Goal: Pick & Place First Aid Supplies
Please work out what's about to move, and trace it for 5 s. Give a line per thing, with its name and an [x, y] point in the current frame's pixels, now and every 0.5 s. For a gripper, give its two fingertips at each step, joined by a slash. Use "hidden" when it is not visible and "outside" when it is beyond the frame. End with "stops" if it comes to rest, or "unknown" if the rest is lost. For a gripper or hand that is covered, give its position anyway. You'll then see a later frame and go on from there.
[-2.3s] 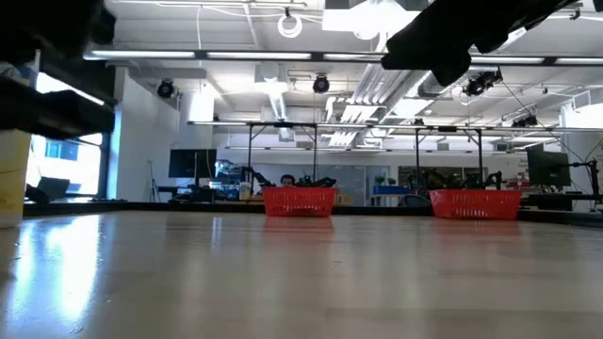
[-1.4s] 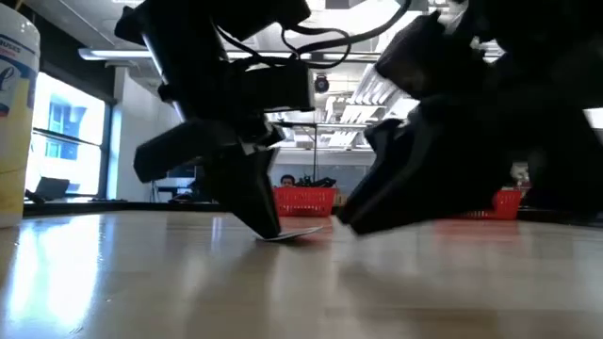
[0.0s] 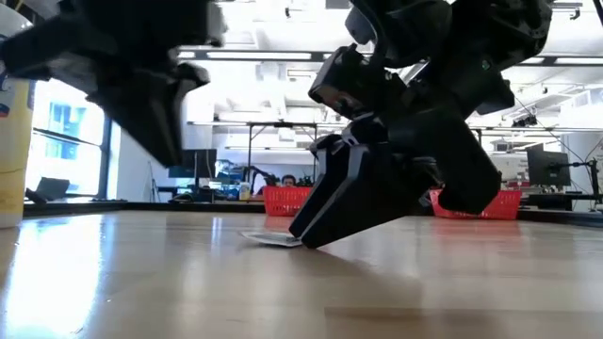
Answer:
small white packet: [271, 239] [246, 235] [275, 235] [275, 235] [275, 235] [276, 234] [277, 233] hidden hidden hidden hidden
robot's left gripper: [176, 163]/[170, 164] [174, 201]/[170, 202] [172, 207]/[168, 209] [181, 200]/[179, 202] [179, 202]/[176, 204] [185, 198]/[182, 200] [185, 198]/[182, 199] [188, 195]/[186, 197] [192, 191]/[191, 193] [199, 186]/[197, 188] [193, 154]/[190, 155]
robot's right gripper: [312, 261]/[301, 249] [302, 294]/[294, 279] [318, 241]/[307, 232] [240, 219]/[247, 212] [242, 222]/[257, 216] [239, 248]/[257, 240] [265, 259]/[266, 258] [254, 186]/[254, 186] [276, 166]/[276, 166] [295, 180]/[295, 180] [293, 177]/[299, 180]

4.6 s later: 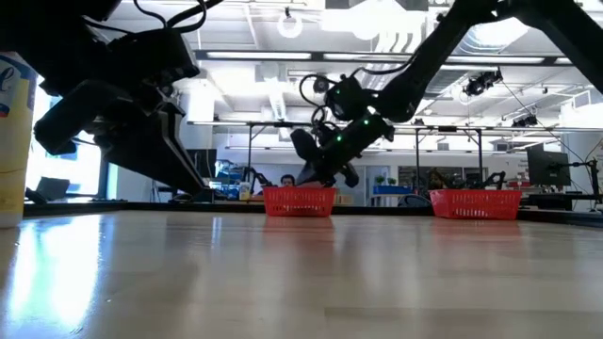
small white packet: hidden hidden hidden hidden hidden [167, 238] [199, 235] [217, 233] [207, 234] stops
robot's left gripper: [199, 186]/[196, 188] [188, 141]/[184, 141] outside outside outside outside [183, 248]/[183, 248] [200, 214]/[200, 214] [146, 143]/[146, 143] [182, 161]/[182, 161] [209, 158]/[209, 158]
robot's right gripper: [296, 183]/[296, 183] [291, 169]/[297, 173] [269, 77]/[274, 81] [258, 35]/[262, 40] [256, 28]/[260, 35] [239, 67]/[241, 72] [282, 171]/[276, 166] [286, 192]/[268, 182] [231, 203]/[220, 195] [174, 232]/[188, 220] [171, 230]/[182, 222]

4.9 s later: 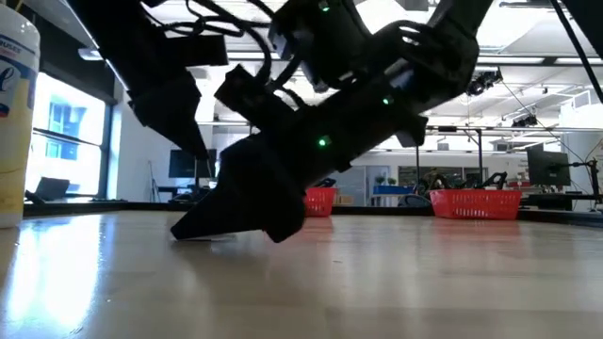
small white packet: [205, 236] [203, 243] [202, 242] [194, 242] [232, 216] [281, 185] [331, 153] [303, 172] hidden hidden hidden
robot's left gripper: [206, 158]/[206, 158] [210, 173]/[210, 173] [193, 211]/[193, 211] [200, 208]/[200, 208] [203, 205]/[203, 205] [203, 204]/[203, 204] [211, 195]/[211, 195] [217, 185]/[217, 185] [240, 180]/[240, 180] [271, 147]/[271, 147] [276, 136]/[276, 136]
robot's right gripper: [175, 232]/[186, 222] [182, 234]/[183, 229] [205, 227]/[211, 226] [207, 252]/[210, 251] [222, 264]/[222, 263] [254, 195]/[254, 195] [326, 141]/[326, 141] [301, 148]/[301, 148] [302, 165]/[304, 164] [327, 143]/[327, 143] [398, 121]/[398, 121]

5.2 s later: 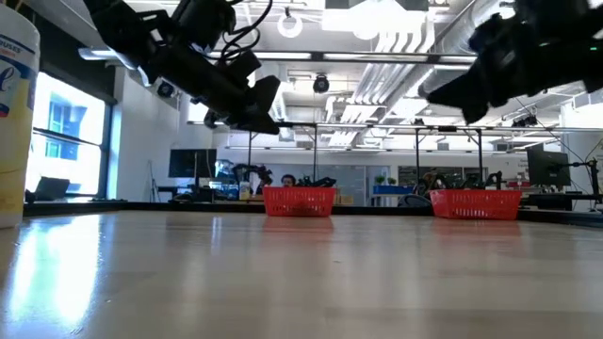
robot's left gripper: [278, 132]/[278, 132] [277, 131]/[277, 131] [285, 112]/[285, 112] [273, 124]/[273, 124] [272, 140]/[272, 140] [267, 107]/[267, 107] [231, 103]/[231, 103] [222, 84]/[222, 84] [202, 99]/[202, 99] [162, 102]/[162, 102] [155, 91]/[155, 91]
robot's right gripper: [424, 99]/[424, 99] [483, 25]/[482, 25] [493, 30]/[493, 30] [491, 32]/[490, 33] [487, 37]/[487, 37] stops

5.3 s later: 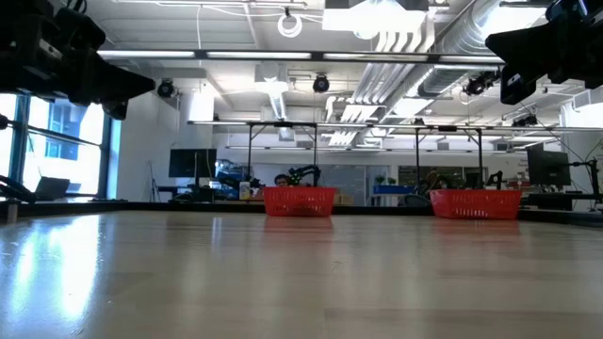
robot's right gripper: [488, 40]/[487, 40] [488, 40]/[487, 40] [488, 40]/[487, 41] [488, 40]/[487, 41] [488, 40]/[487, 41] [488, 40]/[487, 41] [488, 40]/[487, 41] [488, 40]/[487, 41] [485, 43]/[484, 43] [483, 46]/[483, 47] [481, 68]/[480, 69]

